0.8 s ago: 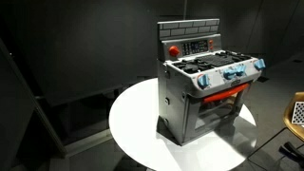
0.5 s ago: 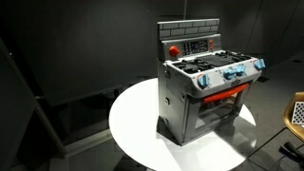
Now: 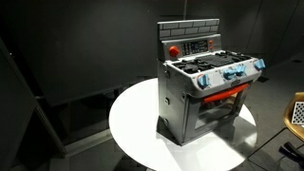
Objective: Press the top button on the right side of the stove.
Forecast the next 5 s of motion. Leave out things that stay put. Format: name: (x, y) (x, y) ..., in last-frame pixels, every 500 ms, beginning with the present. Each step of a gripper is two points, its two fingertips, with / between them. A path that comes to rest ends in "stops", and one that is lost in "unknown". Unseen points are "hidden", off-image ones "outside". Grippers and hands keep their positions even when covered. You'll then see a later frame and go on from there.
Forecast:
black robot gripper: outside outside (283, 33)/(301, 32) (263, 36)/(281, 35) (243, 39)/(262, 38) (227, 42)/(246, 40) (220, 43)/(239, 41) (216, 43)/(235, 40) (212, 44)/(231, 42) (211, 44)/(230, 42) (219, 46)/(237, 44)

